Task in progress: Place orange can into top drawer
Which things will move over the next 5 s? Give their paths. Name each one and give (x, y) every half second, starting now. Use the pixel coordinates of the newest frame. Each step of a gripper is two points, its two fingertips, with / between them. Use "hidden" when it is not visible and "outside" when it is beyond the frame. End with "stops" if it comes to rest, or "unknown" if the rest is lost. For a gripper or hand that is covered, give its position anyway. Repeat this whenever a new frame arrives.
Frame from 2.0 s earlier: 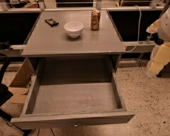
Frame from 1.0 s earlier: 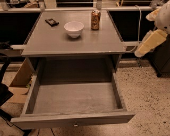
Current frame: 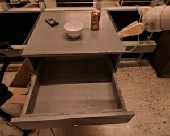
orange soda can: (95, 20) (95, 20) (95, 20) (95, 20) (95, 20) (95, 20) (95, 20) (95, 20) (95, 20) (98, 12) (110, 7)
robot gripper with yellow fingers: (119, 35)/(122, 30) (116, 33)/(119, 29) (107, 28)/(111, 23) (96, 22)/(101, 18) (88, 19)/(94, 14) (86, 18)/(93, 12) (87, 18)/(92, 12) (90, 15)/(92, 12) (90, 15)/(92, 12) (92, 8)/(95, 4) (104, 2)/(107, 0)

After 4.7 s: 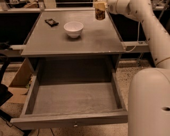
orange soda can: (100, 9) (115, 6) (126, 15) (134, 28) (134, 36) (125, 45) (108, 62) (95, 76) (92, 79) (92, 80) (91, 82)
robot gripper with yellow fingers: (94, 4)/(97, 0) (109, 1)/(112, 0) (118, 11)/(124, 5) (126, 27)/(135, 14) (127, 35)/(135, 21) (118, 44)/(126, 31) (101, 62)/(108, 50) (89, 76)/(94, 65) (87, 79)/(92, 69) (86, 81)/(92, 70) (86, 82)/(92, 70)

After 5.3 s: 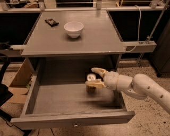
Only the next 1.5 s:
orange soda can: (91, 83) (106, 79) (105, 74) (104, 71)
robot gripper with yellow fingers: (86, 83)/(92, 70) (87, 90)/(98, 64) (89, 88)/(99, 59) (91, 85)/(99, 55)

